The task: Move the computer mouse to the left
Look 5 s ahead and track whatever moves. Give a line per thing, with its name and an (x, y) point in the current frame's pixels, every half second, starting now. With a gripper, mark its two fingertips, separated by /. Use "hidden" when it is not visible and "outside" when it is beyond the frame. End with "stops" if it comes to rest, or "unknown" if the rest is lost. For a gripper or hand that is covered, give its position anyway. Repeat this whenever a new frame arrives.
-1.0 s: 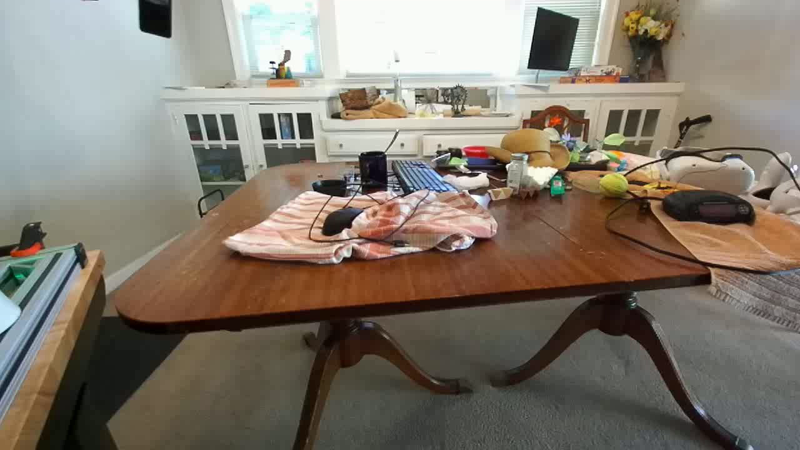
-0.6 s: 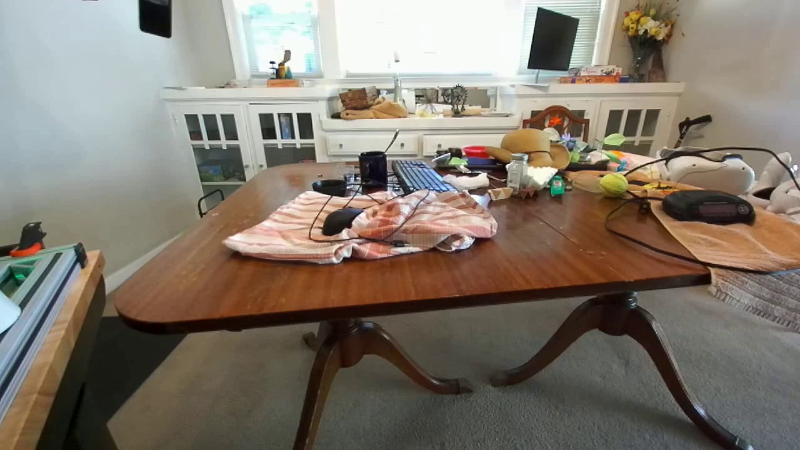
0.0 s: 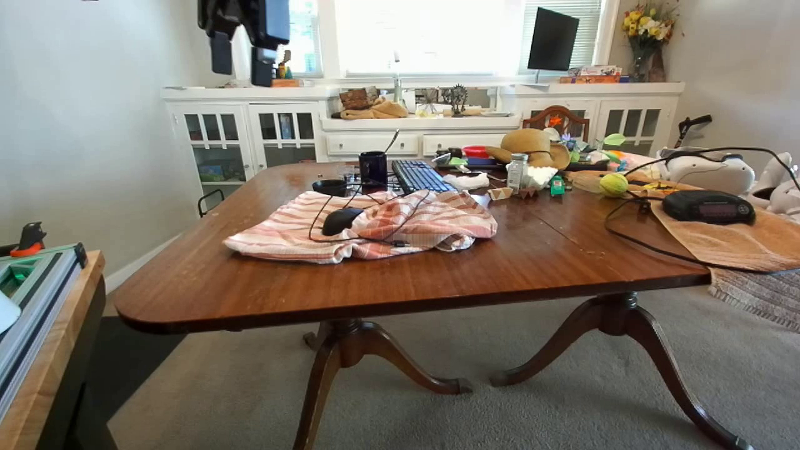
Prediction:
black wired computer mouse: (341, 221) (341, 221) (341, 221) (341, 221) (341, 221) (341, 221) (341, 221) (341, 221) (341, 221) (340, 216) (318, 174)
gripper: (259, 84)/(222, 74) (315, 153)/(267, 140) (342, 176)/(302, 163) (347, 193)/(312, 181) (348, 191)/(313, 180) (355, 193)/(321, 189) (353, 213)/(319, 209) (356, 215)/(322, 213) (355, 220)/(329, 219) (355, 218)/(333, 216) (330, 177)/(309, 174)

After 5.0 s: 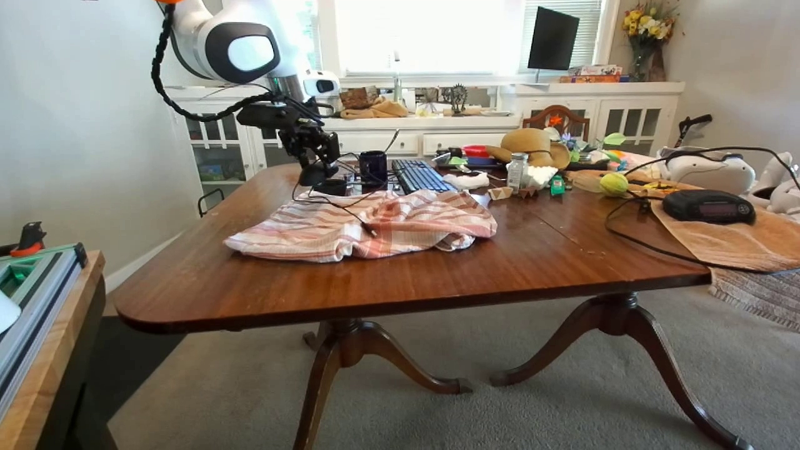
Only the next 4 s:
black wired computer mouse: (318, 174) (307, 155) (294, 165) (281, 181) (273, 191) stops
gripper: (330, 177)/(309, 174) (319, 157)/(299, 154) (299, 166)/(284, 162) (281, 190)/(267, 185) (284, 194)/(269, 189) (290, 189)/(265, 188) (288, 155)/(261, 160) (304, 117)/(280, 125) (331, 92)/(310, 101)

